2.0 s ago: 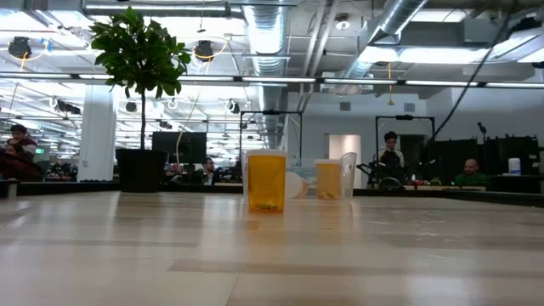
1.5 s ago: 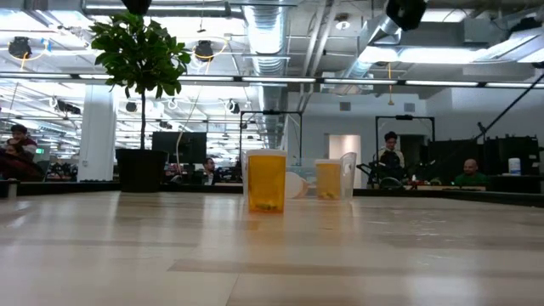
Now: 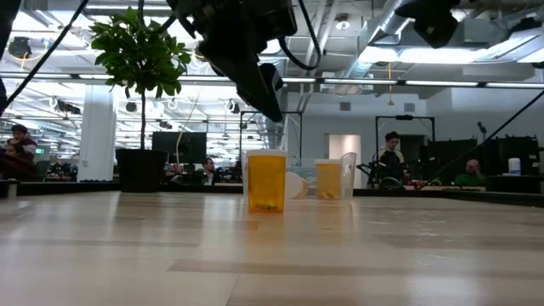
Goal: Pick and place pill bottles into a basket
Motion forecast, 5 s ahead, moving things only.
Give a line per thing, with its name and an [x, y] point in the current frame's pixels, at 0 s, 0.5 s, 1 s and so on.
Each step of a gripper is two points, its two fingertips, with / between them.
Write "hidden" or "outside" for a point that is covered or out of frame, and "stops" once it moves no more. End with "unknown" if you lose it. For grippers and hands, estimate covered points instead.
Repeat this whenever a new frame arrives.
robot's left gripper: [278, 118]/[262, 98] [276, 123]/[262, 107] [278, 123]/[267, 107] [265, 144]/[254, 129] [272, 165]/[259, 155] [274, 175]/[262, 168] [273, 175]/[265, 170] [272, 172]/[265, 166] [304, 106]/[298, 99] [299, 102]/[297, 98] [284, 99]/[271, 89]
robot's right gripper: outside/[395, 13] outside/[396, 25] outside/[396, 25] outside/[396, 26] [407, 2]/[397, 33] [407, 3]/[397, 34] [407, 3]/[397, 34] [407, 3]/[397, 34] [405, 4]/[396, 35] [405, 5]/[396, 35] [409, 11]/[400, 41]

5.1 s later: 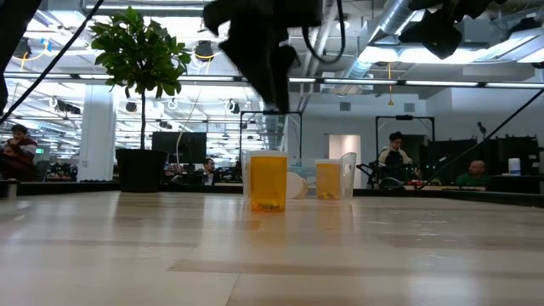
amber pill bottle with white cap: [269, 181] [269, 181] [269, 181] [269, 181] [267, 181] [266, 181] [266, 181] [272, 166] [283, 144] [282, 137] [279, 135]
robot's left gripper: [285, 110]/[269, 101] [284, 138]/[261, 134] [280, 137]/[260, 136] [280, 143]/[262, 143] [272, 164]/[255, 162] [274, 165]/[258, 164] [272, 165]/[260, 164] [277, 151]/[267, 150] [285, 126]/[278, 127] [297, 111]/[294, 112] [291, 112]/[289, 114]
robot's right gripper: [409, 11]/[400, 41] [411, 15]/[402, 44] [414, 15]/[404, 44] [418, 12]/[407, 42] [419, 16]/[408, 45] [417, 18]/[407, 46] [417, 18]/[407, 46] [417, 18]/[407, 46] [407, 27]/[400, 52] [389, 50]/[389, 68] [381, 69]/[386, 80]

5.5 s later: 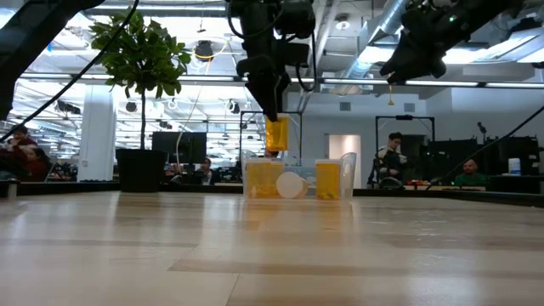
amber pill bottle with white cap: [276, 133] [279, 133] [276, 148] [269, 160] [270, 175] stops
robot's left gripper: [278, 121]/[273, 120] [282, 123]/[275, 122] [279, 138]/[272, 138] [272, 149]/[265, 149] [273, 149]/[264, 149] [274, 127]/[272, 116] [292, 40]/[295, 23] [283, 28]/[292, 5] [213, 32]/[214, 5] [169, 42]/[162, 15] [153, 72]/[147, 45]
robot's right gripper: [380, 75]/[387, 83] [381, 79]/[390, 86] [383, 81]/[392, 87] [384, 82]/[393, 89] [386, 85]/[395, 91] [389, 88]/[399, 94] [379, 74]/[387, 80] [384, 45]/[389, 54] [400, 61]/[405, 72] [392, 14]/[387, 33] [394, 3]/[387, 24]

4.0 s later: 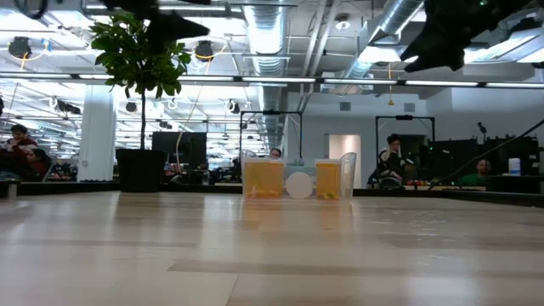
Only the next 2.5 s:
robot's left gripper: [213, 32]/[214, 5] [169, 42]/[162, 15] [153, 72]/[147, 45] [149, 79]/[144, 52] [149, 81]/[146, 55] [148, 88]/[146, 65]
robot's right gripper: [400, 61]/[405, 72] [392, 14]/[387, 33] [394, 3]/[387, 24] outside/[402, 11] [426, 45]/[421, 66] [418, 89]/[415, 107]

